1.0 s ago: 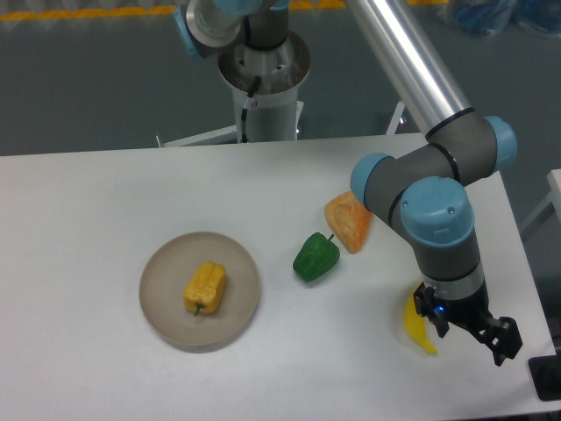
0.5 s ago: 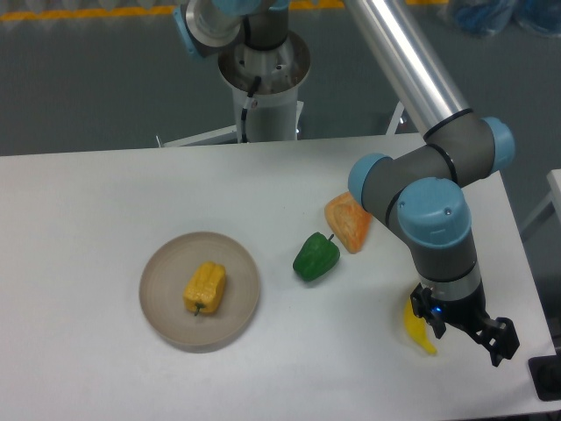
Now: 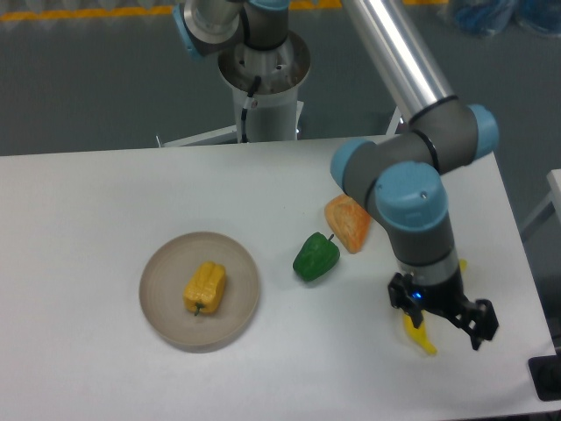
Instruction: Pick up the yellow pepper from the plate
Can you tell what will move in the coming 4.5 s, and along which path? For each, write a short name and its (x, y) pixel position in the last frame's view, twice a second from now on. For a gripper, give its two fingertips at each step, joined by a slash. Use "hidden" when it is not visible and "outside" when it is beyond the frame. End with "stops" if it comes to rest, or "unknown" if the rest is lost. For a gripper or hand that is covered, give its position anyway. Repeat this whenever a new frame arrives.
yellow bell pepper: (204, 288) (204, 288) (204, 288) (204, 288) (204, 288) (203, 288) (200, 290) (219, 288) (309, 271) (382, 257)
gripper: (479, 348)/(424, 326) (383, 281)/(327, 279) (276, 262)/(225, 251) (236, 282)/(191, 267) (226, 284)/(182, 268) (223, 288)/(180, 272) (215, 288)/(193, 280) (211, 290)/(197, 285) (309, 271)/(294, 264) (409, 251)/(392, 245)

